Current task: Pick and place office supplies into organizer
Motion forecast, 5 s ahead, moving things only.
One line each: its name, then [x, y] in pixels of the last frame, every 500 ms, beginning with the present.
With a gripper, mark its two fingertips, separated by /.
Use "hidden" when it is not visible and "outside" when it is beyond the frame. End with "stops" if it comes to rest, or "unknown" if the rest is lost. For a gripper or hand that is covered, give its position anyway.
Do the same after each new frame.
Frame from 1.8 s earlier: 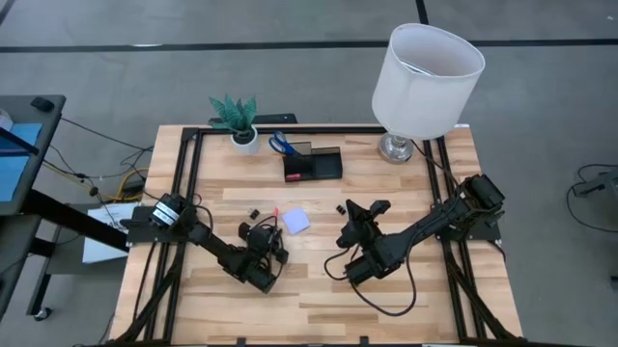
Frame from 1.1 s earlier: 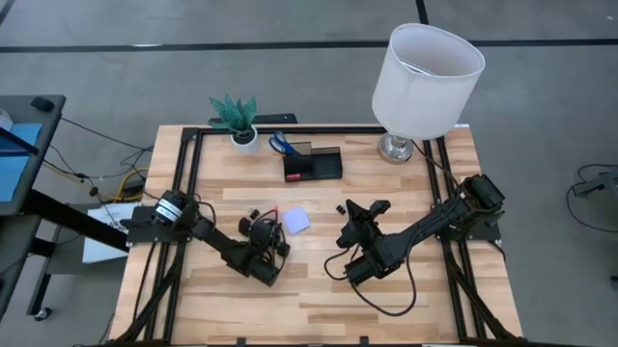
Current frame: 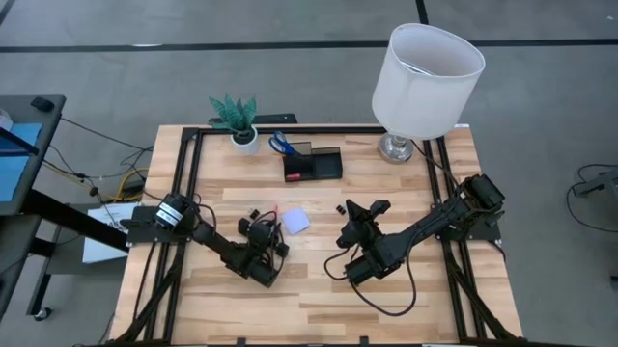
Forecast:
pink pen: [274, 220] [274, 220] [274, 218] [274, 216] [274, 214] [274, 213] [275, 213] hidden hidden [284, 202] [288, 195]
robot's left gripper: [273, 223]/[277, 225] [275, 218]/[279, 221] [274, 214]/[278, 217] [276, 224]/[280, 227] [273, 221]/[278, 224] [267, 213]/[276, 218] [267, 207]/[277, 212] [268, 198]/[277, 203] [275, 204]/[275, 204] [282, 199]/[282, 199] [284, 186]/[285, 186]

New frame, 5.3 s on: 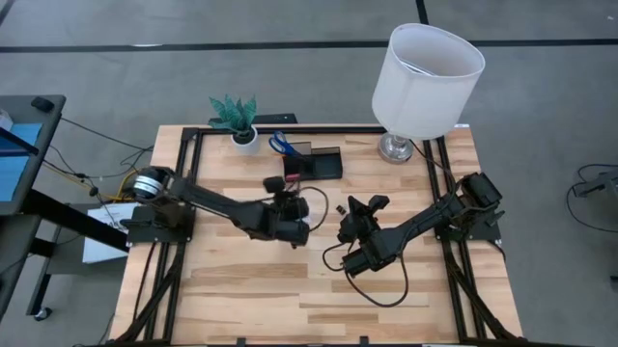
robot's left gripper: [294, 189]/[294, 189] [309, 187]/[309, 187] [302, 167]/[302, 167] [299, 161]/[299, 161] [298, 172]/[298, 172] [301, 172]/[300, 172] [301, 171]/[301, 172] [299, 168]/[299, 171] [299, 167]/[299, 171] [289, 171]/[290, 176] [289, 174]/[289, 178]
robot's right gripper: [350, 197]/[350, 197] [350, 202]/[350, 202] [353, 211]/[353, 211] [356, 217]/[356, 217] [356, 219]/[356, 219] stops

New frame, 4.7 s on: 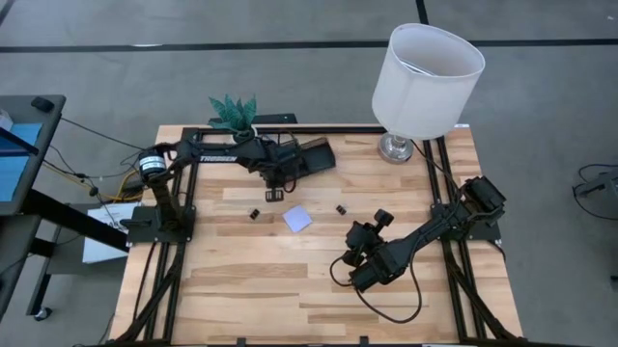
robot's left gripper: [280, 178]/[280, 182] [294, 173]/[294, 178] [283, 181]/[285, 185] [260, 212]/[263, 216] [237, 205]/[240, 209] stops
robot's right gripper: [355, 222]/[355, 222] [355, 222]/[355, 222] [369, 214]/[369, 213] [364, 214]/[364, 214] [359, 221]/[359, 221] [345, 210]/[345, 210] [347, 205]/[349, 202] [346, 205]/[352, 197] [341, 209]/[346, 203] [340, 210]/[346, 205] [342, 204]/[344, 202]

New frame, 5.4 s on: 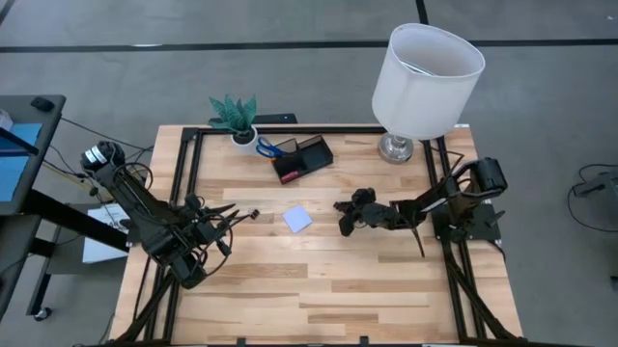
black binder clip: [338, 205] [311, 189] [302, 172] [292, 169] stops
robot's left gripper: [236, 204]/[239, 209] [236, 205]/[239, 210] [236, 205]/[239, 210] [236, 205]/[239, 210] [236, 206]/[239, 210] [236, 206]/[239, 210] [236, 206]/[239, 210] [241, 205]/[244, 209] [245, 211]/[248, 214] [246, 201]/[252, 205] [248, 203]/[253, 205]
robot's right gripper: [337, 204]/[337, 204] [310, 192]/[310, 191] [301, 170]/[301, 170] [294, 163]/[294, 163] [284, 172]/[284, 172] [289, 164]/[289, 163] [289, 166]/[291, 163] [306, 205]/[306, 201] [310, 195]/[312, 192] [323, 195]/[324, 192] [323, 200]/[324, 196]

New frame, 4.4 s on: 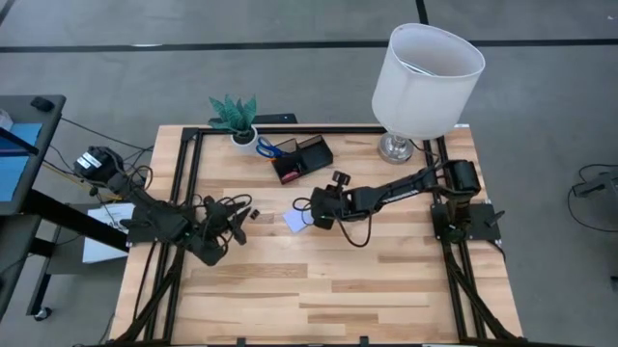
black binder clip: [254, 214] [254, 214] [254, 214] [254, 214] [254, 214] [255, 213] [259, 206] [263, 199] [276, 187] [282, 178] [287, 170]
robot's left gripper: [247, 204]/[251, 208] [248, 201]/[253, 204] [245, 203]/[251, 205] [248, 207]/[254, 209] [251, 210]/[256, 212] [252, 208]/[257, 210] [257, 209]/[257, 210] [264, 201]/[264, 201] [279, 188]/[279, 188] [288, 174]/[288, 174] [290, 171]/[290, 171]

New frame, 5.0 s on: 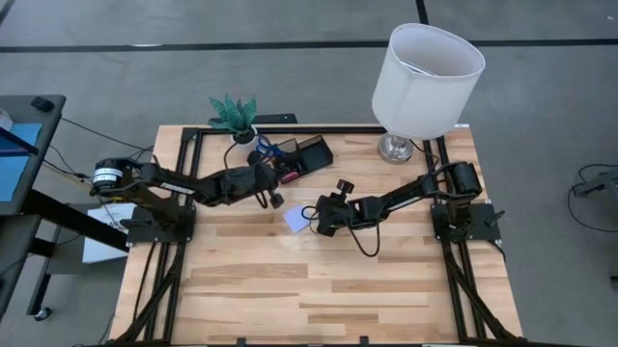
robot's left gripper: [290, 171]/[290, 171] [290, 168]/[290, 168] [289, 165]/[289, 165] [290, 164]/[290, 165] [290, 163]/[291, 166] [298, 187]/[299, 191] [295, 209]/[296, 213] [292, 213]/[292, 217] [289, 206]/[290, 210] [255, 204]/[256, 209] [248, 205]/[250, 209]
robot's right gripper: [322, 202]/[324, 199] [322, 202]/[324, 199] [322, 202]/[324, 199] [322, 202]/[324, 199] [322, 203]/[324, 199] [317, 210]/[318, 207] [317, 219]/[316, 215] [315, 231]/[313, 223] [312, 225]/[312, 212] [313, 225]/[312, 214] [307, 227]/[305, 216]

